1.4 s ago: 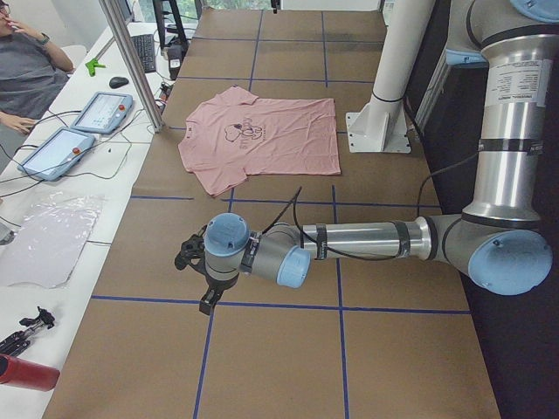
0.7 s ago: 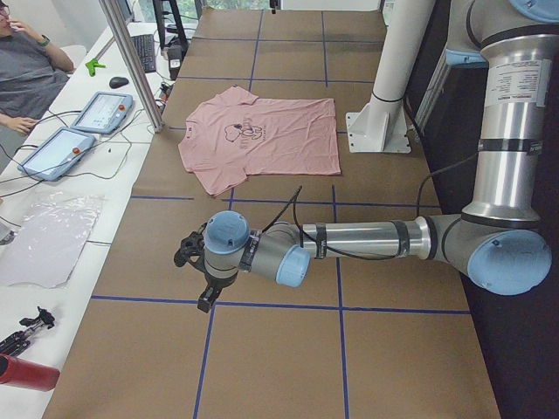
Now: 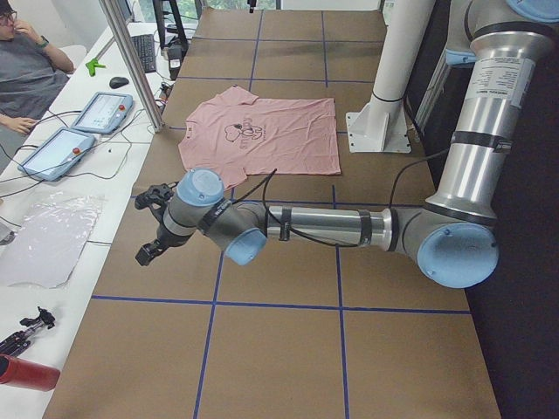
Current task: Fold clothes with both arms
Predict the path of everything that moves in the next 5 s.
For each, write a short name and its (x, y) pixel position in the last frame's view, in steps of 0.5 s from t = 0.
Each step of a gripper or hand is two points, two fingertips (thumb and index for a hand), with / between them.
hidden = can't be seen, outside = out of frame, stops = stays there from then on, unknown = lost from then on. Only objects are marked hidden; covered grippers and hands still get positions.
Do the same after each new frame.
hand on the right: (16, 30)/(13, 20) (16, 30)/(13, 20) (16, 30)/(13, 20) (16, 30)/(13, 20) (14, 29)/(11, 20) (13, 28)/(9, 20) (11, 28)/(7, 20) (8, 29)/(4, 19) stops
robot's left gripper: (146, 261)/(174, 243) (161, 205)/(184, 189) (177, 192)/(198, 177) stops
robot's right gripper: (250, 14)/(248, 6) (236, 28)/(235, 21) (228, 65)/(229, 58) (231, 83)/(232, 76) (233, 88)/(233, 81) (234, 89)/(234, 82) (234, 87)/(234, 85) (233, 84)/(233, 84) (232, 92)/(233, 92) (230, 103)/(230, 102) (225, 105)/(228, 97)

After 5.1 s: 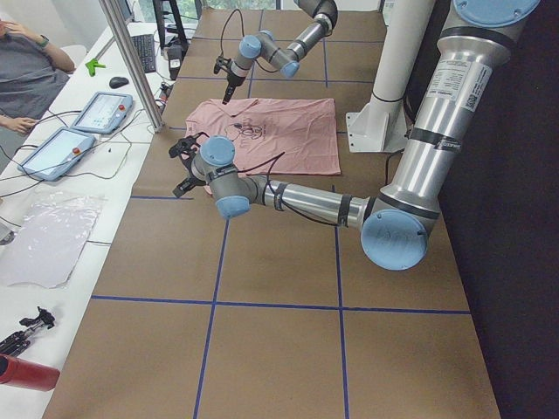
robot's left gripper: (181, 193)/(201, 177) (192, 193)/(205, 175) (207, 193)/(211, 180) (208, 198)/(210, 189) (208, 199)/(210, 189) (208, 197)/(210, 190) (210, 190)/(210, 190) (208, 165)/(208, 165) (211, 148)/(211, 148) (212, 144)/(212, 143) (226, 133)/(229, 123)
robot's right gripper: (224, 103)/(227, 94) (219, 74)/(221, 64) (226, 57)/(226, 48) (226, 56)/(227, 47) (226, 56)/(227, 46) (226, 55)/(227, 46) (226, 55)/(227, 46) (227, 56)/(227, 46) (227, 56)/(227, 46) (227, 56)/(227, 47) (232, 60)/(233, 51)

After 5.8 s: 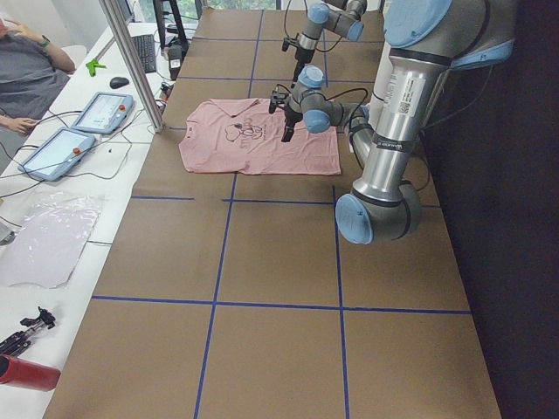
hand on the right: (8, 29)/(4, 20) (7, 29)/(3, 21) (6, 29)/(3, 21) (6, 29)/(4, 21) (7, 29)/(5, 21) (8, 31)/(5, 22) (9, 33)/(6, 26) (13, 37)/(9, 33) (26, 50)/(22, 52) (20, 42)/(16, 40) (13, 34)/(10, 27)
robot's left gripper: (282, 141)/(285, 123) (316, 158)/(316, 141) (332, 169)/(331, 162) (338, 174)/(337, 166) (338, 174)/(338, 170) (339, 171)/(339, 171) stops
robot's right gripper: (292, 88)/(294, 80) (315, 91)/(317, 82) (316, 90)/(318, 82) (316, 90)/(318, 82) (316, 90)/(317, 82) (317, 92)/(318, 84) (320, 99)/(322, 92) (323, 100)/(324, 93) (326, 101)/(327, 95) stops

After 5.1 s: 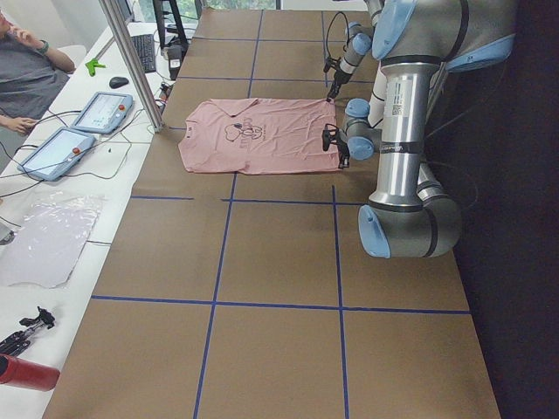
pink printed T-shirt: (260, 137) (260, 137) (260, 137) (260, 137) (262, 136) (266, 131) (271, 127) (268, 127) (259, 133) (252, 135) (247, 136)
robot's left gripper: (340, 168)/(340, 168) (340, 167)/(340, 167) (340, 167)/(340, 166) (340, 166)/(340, 166) (340, 166)/(340, 166) (341, 159)/(341, 158) (343, 118)/(343, 118) (328, 100)/(328, 99) (283, 117)/(283, 117) (236, 139)/(236, 138) (209, 161)/(210, 161)
robot's right gripper: (327, 102)/(328, 97) (328, 100)/(328, 100) (327, 101)/(328, 97) (327, 102)/(328, 97) (328, 101)/(328, 100) (328, 96)/(328, 96) (332, 64)/(332, 63) (325, 50)/(325, 50) (283, 65)/(283, 65) (244, 76)/(244, 76) (225, 88)/(225, 88)

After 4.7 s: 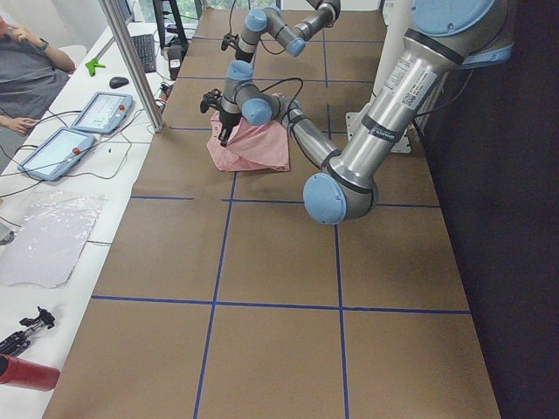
pink printed T-shirt: (250, 135) (246, 136) (243, 137) (243, 137) (243, 137) (243, 137) (242, 138) (242, 139) (241, 140) (233, 148) (222, 158)
robot's left gripper: (225, 145)/(225, 145) (206, 167)/(206, 167) (204, 170)/(205, 169) (213, 168)/(220, 156) (255, 171)/(260, 154) (273, 172)/(275, 160) (275, 175)/(276, 165) (279, 170)/(279, 169) (274, 173)/(274, 173) (235, 196)/(235, 196) (176, 200)/(176, 200)
robot's right gripper: (236, 80)/(236, 80) (223, 90)/(223, 90) (223, 94)/(224, 92) (225, 93)/(228, 83) (234, 82)/(234, 72) stops

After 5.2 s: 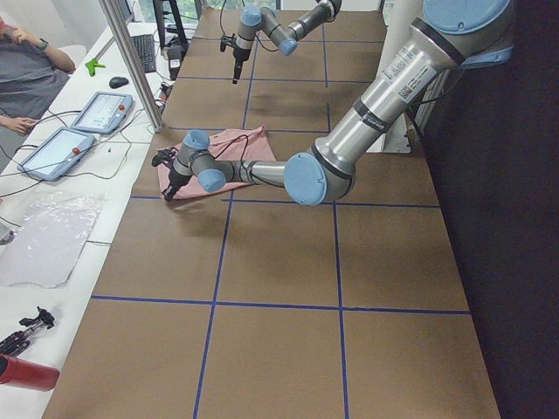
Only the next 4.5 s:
pink printed T-shirt: (218, 162) (219, 163) (220, 164) (220, 164) (220, 164) (220, 164) (221, 164) (221, 163) (238, 150) (251, 140)
robot's left gripper: (169, 200)/(169, 200) (166, 203)/(177, 193) (168, 202)/(182, 187) (168, 201)/(183, 187) (169, 201)/(184, 186) (169, 201)/(184, 186) (169, 201)/(184, 186) (169, 201)/(184, 186) (172, 199)/(186, 184) (176, 195)/(190, 180)
robot's right gripper: (234, 84)/(235, 73) (231, 99)/(236, 91) (236, 118)/(241, 112) (240, 128)/(244, 122) (244, 132)/(247, 127) (246, 133)/(248, 129) (247, 132)/(247, 131) (247, 131)/(247, 131) (255, 120)/(255, 119) (283, 107)/(283, 107)

